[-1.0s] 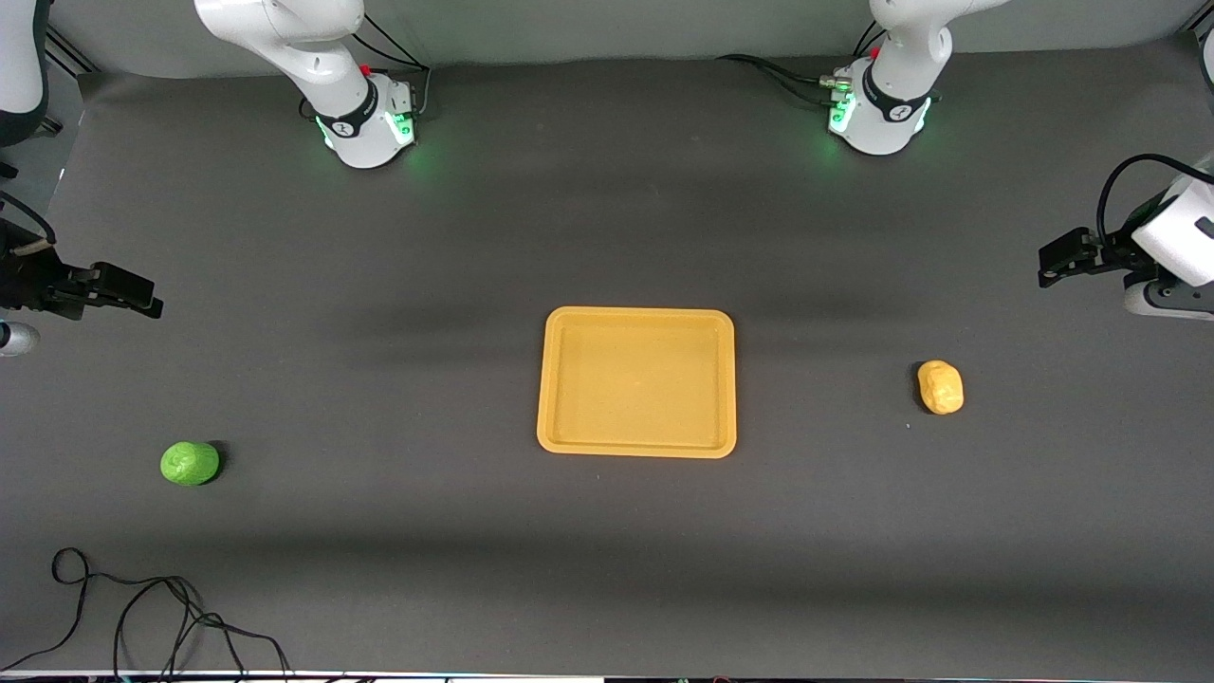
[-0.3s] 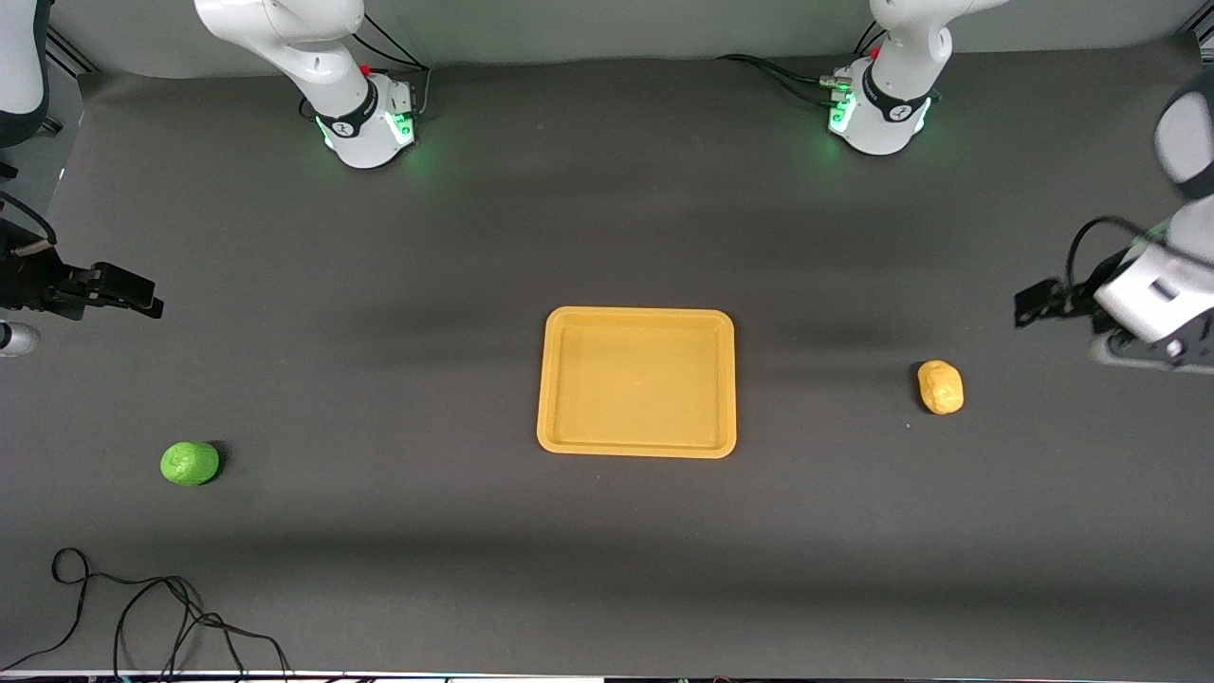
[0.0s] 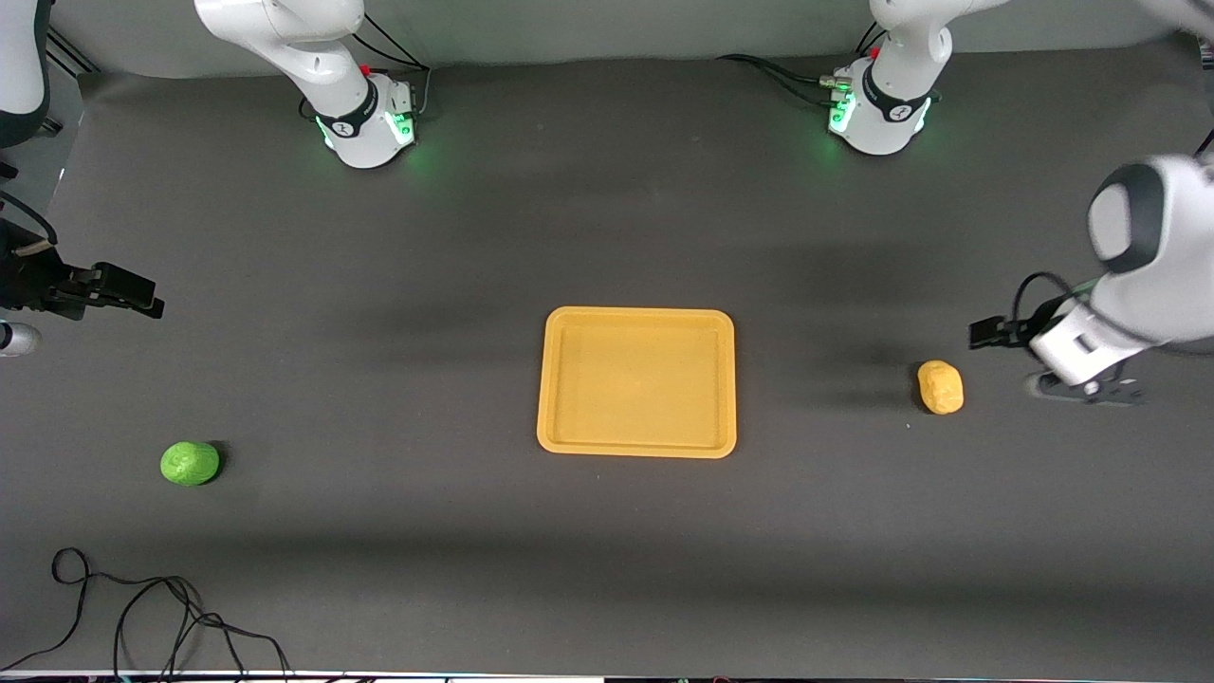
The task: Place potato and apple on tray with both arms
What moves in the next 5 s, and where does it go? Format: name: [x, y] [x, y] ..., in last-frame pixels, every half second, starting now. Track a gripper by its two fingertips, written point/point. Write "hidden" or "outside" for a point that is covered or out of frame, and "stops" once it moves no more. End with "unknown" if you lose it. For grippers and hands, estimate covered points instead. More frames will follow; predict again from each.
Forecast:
yellow potato: [941, 387] [941, 387] [937, 387] hidden hidden hidden [713, 379] stops
green apple: [190, 463] [190, 463] [190, 463] [190, 463] [190, 463] [190, 463] [190, 463] [190, 463] [188, 468] [163, 459] [86, 413]
robot's left gripper: [972, 343]/[1030, 349] [921, 376]/[968, 382] [925, 377]/[956, 382] [900, 376]/[932, 375] [715, 363]/[745, 359] [700, 369]/[729, 366] [693, 391]/[744, 382] [921, 421]/[988, 410] [1023, 350]/[1097, 352] [1025, 329]/[1099, 335] [1032, 329]/[1106, 334]
robot's right gripper: [85, 312]/[157, 311] [83, 312]/[156, 311] [82, 312]/[155, 311] [84, 311]/[157, 310] [51, 325]/[123, 321] outside/[60, 345] [86, 432]/[143, 424] [141, 457]/[191, 450] [170, 458]/[216, 453] [162, 478]/[199, 471] [61, 445]/[107, 434]

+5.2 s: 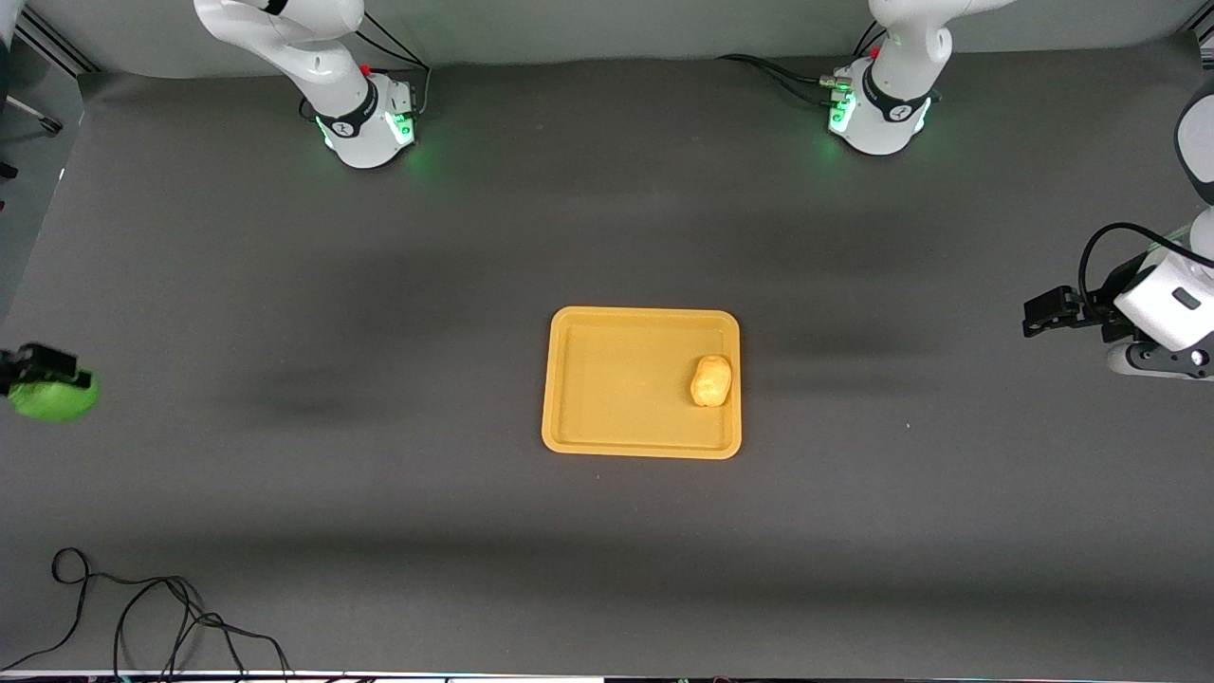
green apple: [53, 393] [260, 367] [525, 334] [622, 356] [637, 383] stops
robot's left gripper: [1029, 330]/[1102, 335] [1009, 327]/[1082, 333] [1017, 328]/[1091, 332] [1019, 329]/[1095, 333] [1039, 309]/[1121, 312] [1050, 310]/[1132, 311] [1063, 302]/[1145, 298] stops
robot's right gripper: [35, 396]/[84, 386] [234, 367]/[284, 364] [514, 317]/[561, 329] [619, 345]/[660, 358] [620, 381]/[656, 393] [611, 380]/[657, 395] [603, 354]/[656, 373] [462, 300]/[529, 318] [232, 303]/[300, 311] [107, 303]/[174, 305] [98, 306]/[167, 308]

